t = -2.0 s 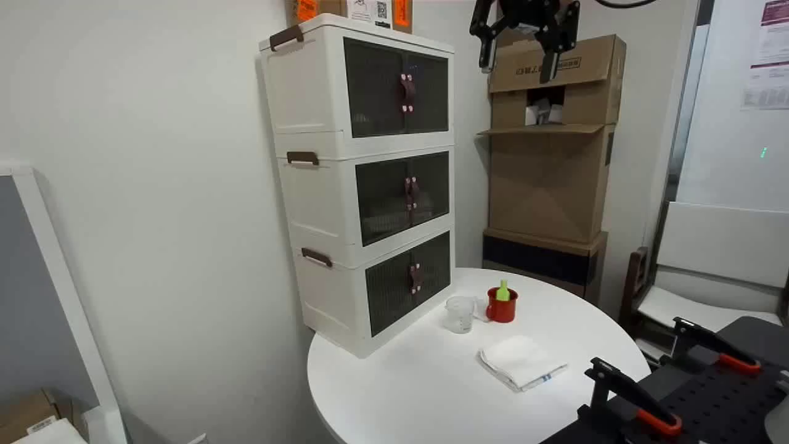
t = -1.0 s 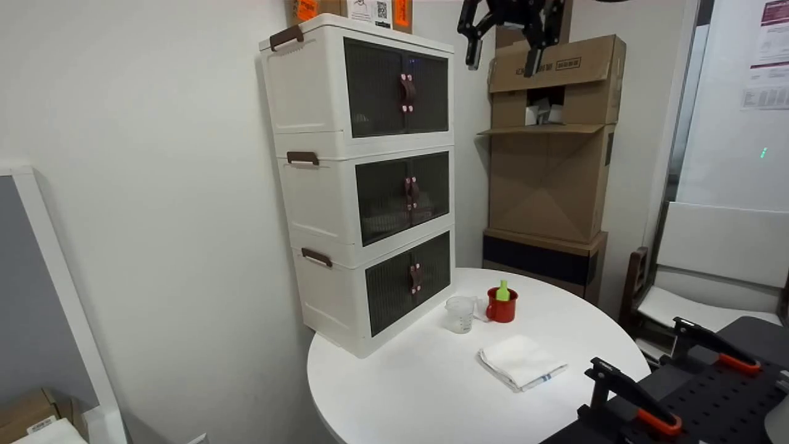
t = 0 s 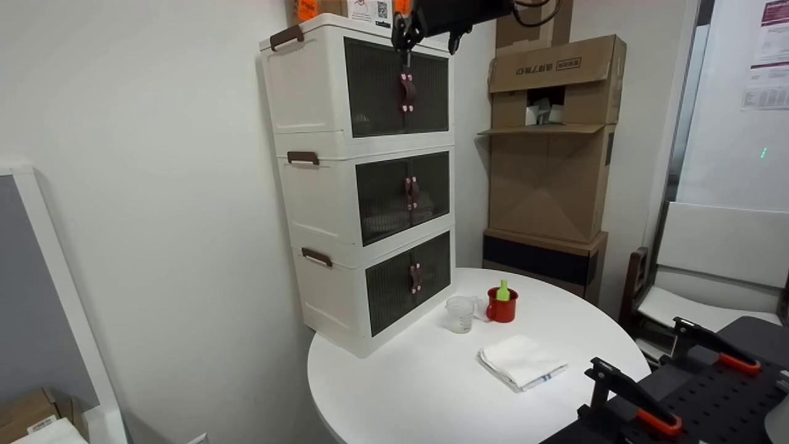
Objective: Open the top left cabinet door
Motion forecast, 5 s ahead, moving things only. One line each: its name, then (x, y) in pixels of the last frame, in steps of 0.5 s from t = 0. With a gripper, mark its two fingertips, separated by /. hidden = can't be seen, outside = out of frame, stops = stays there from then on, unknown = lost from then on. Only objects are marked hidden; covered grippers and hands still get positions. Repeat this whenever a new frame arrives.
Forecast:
gripper: (448, 50)/(407, 62) (449, 39)/(410, 53) (465, 43)/(427, 60) (451, 60)/(414, 76) (439, 72)/(405, 86) (433, 78)/(401, 92) (432, 83)/(401, 96) (421, 88)/(403, 96) (408, 93)/(407, 94) (409, 93)/(408, 93) (418, 92)/(417, 92)

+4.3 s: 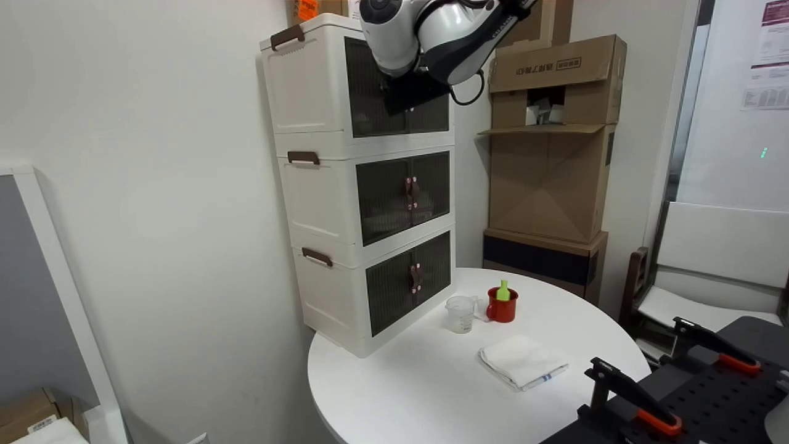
gripper: (409, 93)/(408, 94) (414, 92)/(413, 92) (424, 91)/(423, 91) (443, 84)/(421, 91) (444, 79)/(408, 87) (434, 60)/(397, 67) outside/(391, 1) outside (417, 1)/outside outside outside

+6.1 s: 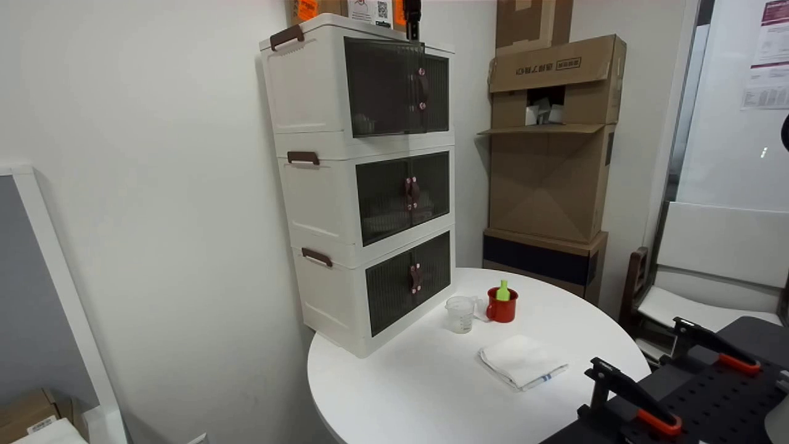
gripper: (414, 39)/(417, 44) (408, 58)/(413, 60) (400, 41)/(405, 42) (401, 32)/(405, 31) (405, 38)/(406, 38) (405, 56)/(406, 56) (402, 60)/(392, 61) (404, 50)/(388, 50) (399, 19)/(379, 14) outside outside

